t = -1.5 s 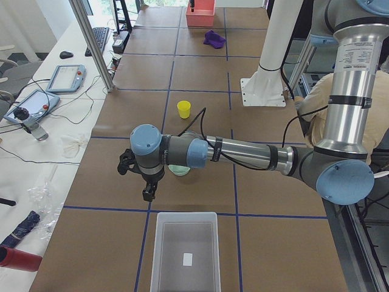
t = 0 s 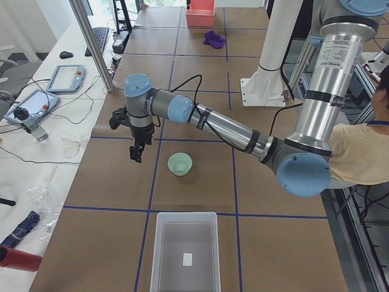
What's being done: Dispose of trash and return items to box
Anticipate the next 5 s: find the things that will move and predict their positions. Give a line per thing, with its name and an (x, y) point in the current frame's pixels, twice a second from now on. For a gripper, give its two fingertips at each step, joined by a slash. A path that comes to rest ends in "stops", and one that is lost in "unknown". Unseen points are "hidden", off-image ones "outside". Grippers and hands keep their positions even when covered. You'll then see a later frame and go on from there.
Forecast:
yellow cup: hidden hidden (184, 109) (184, 109) (184, 109) (184, 109) (184, 109) (184, 107) (182, 122) (174, 168) (165, 213)
robot's left gripper: (147, 148)/(155, 132) (175, 114)/(180, 101) (186, 114)/(189, 102) (185, 115)/(188, 103) (182, 116)/(186, 105) (180, 119)/(184, 108) (182, 121)/(185, 111) (185, 112)/(185, 112) (164, 107)/(164, 107) (145, 150)/(145, 150) (158, 231)/(159, 230)
robot's right gripper: (188, 11)/(188, 7) (188, 13)/(187, 9) (188, 14)/(188, 10) (188, 14)/(188, 10) (188, 14)/(188, 10) (189, 14)/(189, 11) (189, 15)/(189, 11) (190, 16)/(189, 12) (191, 21)/(191, 17) (195, 29)/(196, 26) (197, 33)/(197, 30)

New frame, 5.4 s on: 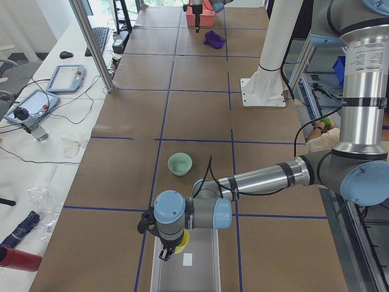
yellow cup: (179, 241) (184, 239) (186, 236) (189, 232) stops
purple cloth: (214, 40) (214, 40) (214, 40) (214, 40) (214, 40) (213, 40) (212, 39) (205, 29) (198, 19) (194, 10) (199, 4)
robot's left gripper: (172, 250)/(172, 249) (181, 246)/(181, 245) (187, 243)/(187, 242) (186, 239)/(189, 233) (173, 225)/(184, 206) (165, 200)/(172, 180) (175, 180)/(178, 162) (172, 181)/(174, 165) (173, 179)/(174, 170) (174, 170)/(174, 170) (174, 158)/(174, 158)
robot's right gripper: (197, 34)/(198, 31) (198, 34)/(199, 31) (202, 32)/(203, 29) (207, 33)/(208, 29) (209, 39)/(210, 33) (210, 40)/(210, 35) (209, 36)/(209, 35) (202, 25)/(202, 25) (197, 13)/(197, 13) (195, 2)/(195, 2) outside

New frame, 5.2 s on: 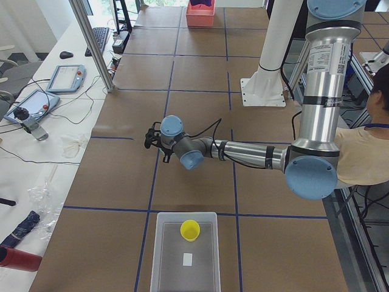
light green bowl: hidden hidden (162, 185) (186, 254) (191, 270) (194, 279) (196, 283) stops
purple cloth: (201, 1) (202, 6) (204, 11) stops
robot's left gripper: (168, 157)/(168, 156) (154, 169)/(154, 169) (161, 230)/(161, 229) (182, 277)/(182, 276) (191, 287)/(191, 286) outside/(194, 286) (173, 278)/(180, 255) (163, 213)/(168, 190) (174, 179)/(178, 158) (179, 176)/(184, 157) (183, 188)/(190, 170)
robot's right gripper: outside (205, 1)/(205, 0) (201, 8)/(200, 4) (195, 7)/(195, 3) (194, 8)/(194, 4) (194, 9)/(194, 5) (193, 9)/(193, 6) (195, 10)/(195, 7) (196, 11)/(196, 8) stops

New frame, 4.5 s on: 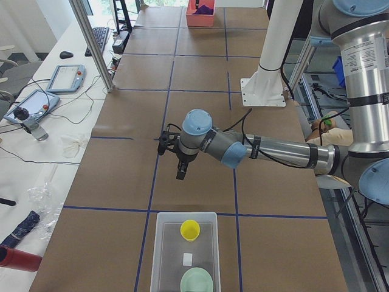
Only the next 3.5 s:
robot's left gripper: (179, 176)/(184, 157) (183, 188)/(190, 170) (181, 196)/(188, 176) (176, 199)/(183, 179) (165, 195)/(173, 175) (164, 192)/(172, 172) (164, 191)/(172, 171) (161, 189)/(170, 169)

